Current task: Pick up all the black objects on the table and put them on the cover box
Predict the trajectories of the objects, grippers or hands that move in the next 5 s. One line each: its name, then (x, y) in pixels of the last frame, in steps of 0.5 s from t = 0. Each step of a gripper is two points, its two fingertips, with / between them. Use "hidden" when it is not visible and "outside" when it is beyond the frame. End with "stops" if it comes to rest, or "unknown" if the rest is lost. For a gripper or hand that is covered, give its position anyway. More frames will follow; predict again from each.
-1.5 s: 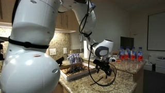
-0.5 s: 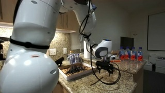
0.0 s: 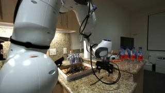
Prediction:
gripper: (108, 76)/(100, 73) (107, 76)/(98, 74) (105, 77)/(97, 75) (105, 77)/(96, 74) (107, 77)/(98, 76) (107, 77)/(102, 76) (107, 77)/(104, 77) (109, 78)/(101, 77) (108, 78)/(99, 76) (104, 77)/(96, 75) (104, 78)/(98, 77)

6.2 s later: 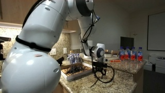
thin black strip: (95, 83) (96, 82) (98, 81) (100, 74) (95, 65) (86, 57) (81, 58) (79, 64) (78, 68) stops
gripper: (102, 79)/(95, 77) (99, 78)/(97, 77) (98, 77)/(97, 77) (101, 71)/(101, 71) (96, 63)/(95, 63) (87, 53)/(87, 52) (82, 53)/(81, 53) (83, 57)/(79, 54) (92, 59)/(86, 56) (110, 65)/(102, 63) (120, 58)/(109, 58)

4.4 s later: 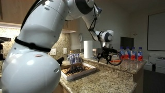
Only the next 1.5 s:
gripper: (107, 64)/(99, 62) (120, 60)/(109, 59) (122, 52)/(110, 53) (124, 53)/(113, 53)

